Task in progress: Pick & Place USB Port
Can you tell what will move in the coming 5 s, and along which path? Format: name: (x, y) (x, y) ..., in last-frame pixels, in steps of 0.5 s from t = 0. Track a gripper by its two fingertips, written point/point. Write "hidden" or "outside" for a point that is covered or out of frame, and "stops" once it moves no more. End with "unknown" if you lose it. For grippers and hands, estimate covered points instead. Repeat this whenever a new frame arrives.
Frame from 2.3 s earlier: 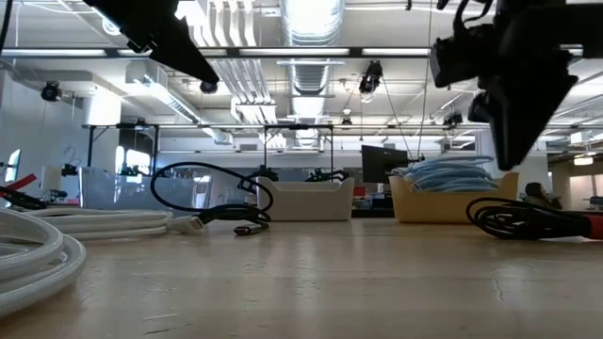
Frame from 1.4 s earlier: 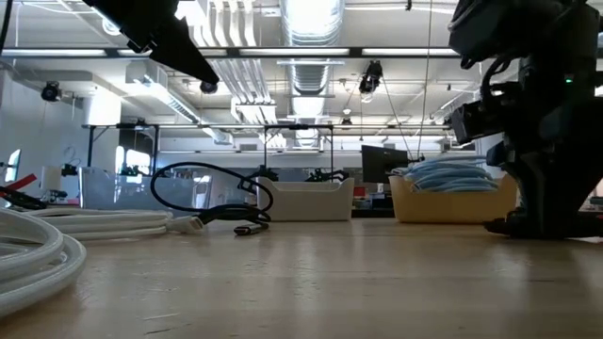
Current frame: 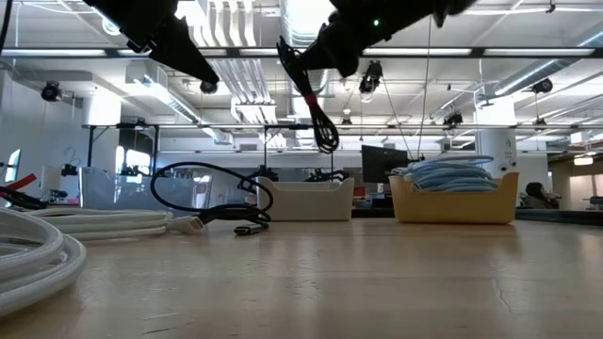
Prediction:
black cable bundle with red strap: (308, 96) (312, 117) (315, 137) (318, 153) (318, 169) (318, 186) stops
loosely looped black cable: (214, 198) (214, 198) (214, 198) (214, 198) (214, 198) (214, 198) (214, 198) (214, 198) (220, 188) (248, 142) (270, 116)
robot's left gripper: (215, 79)/(217, 80) (215, 79)/(217, 79) (217, 77)/(220, 76) (217, 77)/(220, 77) (217, 77)/(220, 77) (217, 81)/(220, 80) (234, 144)/(240, 145) (235, 182)/(242, 184) (237, 189)/(239, 190) (268, 120)/(268, 120) (287, 78)/(287, 78)
robot's right gripper: (293, 67)/(293, 67) (309, 85)/(309, 85) (294, 112)/(294, 112) (297, 115)/(297, 115) (309, 134)/(313, 132) (306, 145)/(316, 140) (336, 102)/(342, 101) (364, 90)/(369, 92) (377, 109)/(381, 110) (378, 102)/(382, 103) (381, 96)/(383, 104)

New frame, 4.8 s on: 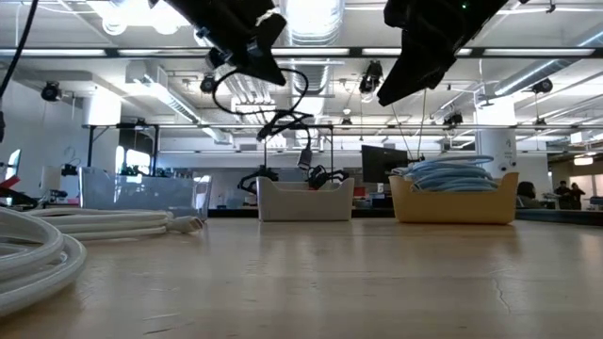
loosely looped black cable: (267, 111) (274, 138) (280, 168) (281, 175) (282, 178) stops
robot's left gripper: (282, 83)/(282, 83) (289, 110)/(289, 110) (298, 151)/(299, 152) (307, 119)/(312, 123) (285, 73)/(290, 71) (182, 85)/(184, 75) outside outside outside outside outside
robot's right gripper: (380, 98)/(382, 103) (381, 97)/(383, 105) (389, 112)/(390, 118) (394, 118)/(395, 125) (397, 102)/(395, 112) (392, 90)/(390, 101) (401, 94)/(399, 106) (406, 107)/(404, 118) stops

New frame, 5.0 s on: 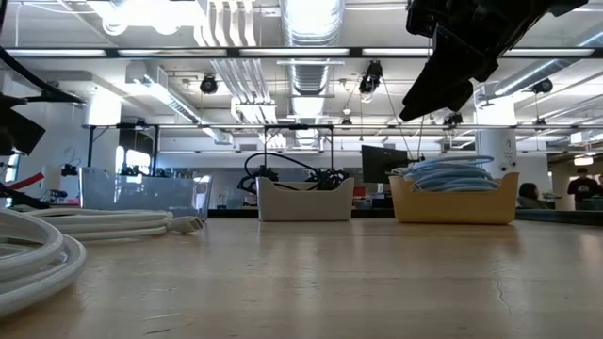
tightly bundled black cable: hidden (49, 94) (147, 83) (256, 97) (293, 141) (301, 170) hidden hidden hidden hidden hidden
coiled white cable: (104, 224) (104, 224) (104, 224) (104, 224) (104, 224) (104, 224) (104, 224) (104, 224) (104, 224) (104, 224) (154, 179)
robot's left gripper: outside outside (198, 61)/(201, 59) (280, 74)/(283, 73) (300, 141)/(303, 142) (307, 156)/(315, 161) (304, 111)/(313, 108) (214, 118)/(218, 105) (116, 200)/(120, 192) (109, 242)/(114, 236) (154, 210)/(155, 207)
robot's right gripper: (406, 107)/(403, 118) (405, 106)/(403, 118) (397, 96)/(396, 110) (392, 93)/(391, 106) (392, 93)/(391, 106) (397, 102)/(396, 114) (406, 123)/(404, 134) (406, 125)/(405, 136) (403, 121)/(401, 132) stops

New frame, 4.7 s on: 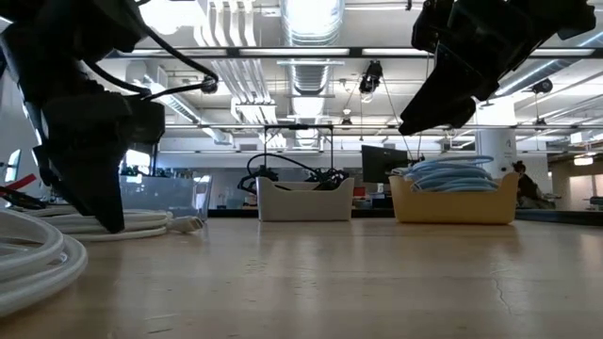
coiled white cable: (104, 224) (187, 150) (184, 144) (159, 156) (141, 171) (137, 189) (136, 190) (139, 198) stops
robot's left gripper: (109, 245)/(113, 242) (210, 148)/(211, 144) (193, 79)/(195, 79) (156, 139)/(157, 141) (145, 189)/(147, 192) (134, 196)/(137, 200) (141, 193)/(145, 199) (180, 167)/(186, 172) (212, 127)/(213, 123) (93, 126)/(69, 114) outside

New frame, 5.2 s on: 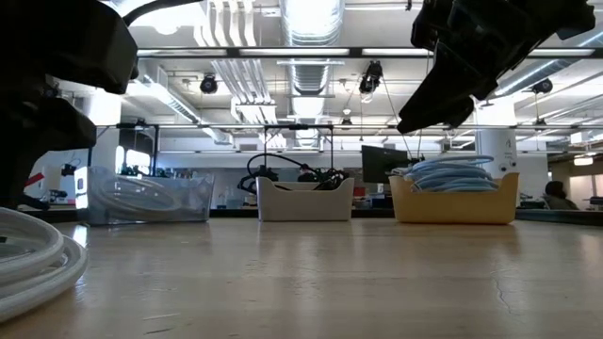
coiled white braided cable: (19, 263) (11, 251) (94, 97) (125, 118) (151, 139) (155, 155) (154, 157) (153, 166) (158, 171) (158, 174) (157, 178)
robot's left gripper: outside (14, 251)/(5, 254) (153, 75)/(152, 76) (171, 66)/(171, 67) (147, 125)/(148, 126) (145, 140)/(147, 142) (144, 143)/(145, 145) (142, 146)/(145, 152) (145, 146)/(150, 156) (157, 120)/(162, 127) (185, 95)/(185, 95)
robot's right gripper: (401, 119)/(400, 130) (400, 117)/(398, 129) (400, 117)/(398, 128) (400, 117)/(398, 128) (404, 124)/(402, 134) (407, 130)/(406, 141) (407, 130)/(405, 140) (407, 130)/(405, 140) (407, 131)/(406, 141) (407, 131)/(406, 141) (408, 96)/(402, 108)

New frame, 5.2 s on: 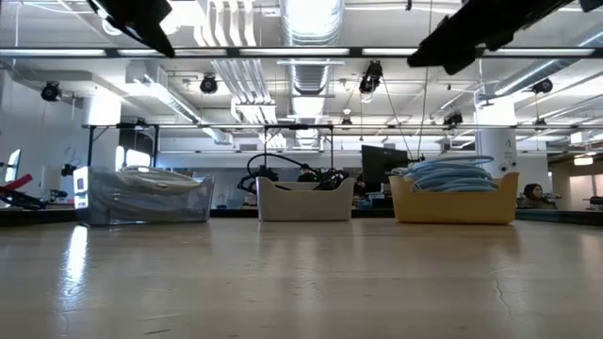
robot's left gripper: (174, 57)/(175, 57) (144, 82)/(144, 82) (160, 68)/(160, 68) (150, 47)/(150, 47) (144, 74)/(144, 74) (153, 89)/(153, 89) (156, 100)/(155, 100) stops
robot's right gripper: (419, 55)/(408, 67) outside/(439, 18) outside/(459, 18) (505, 13)/(487, 32) (500, 34)/(486, 48) (486, 83)/(477, 94) (485, 89)/(476, 97) stops

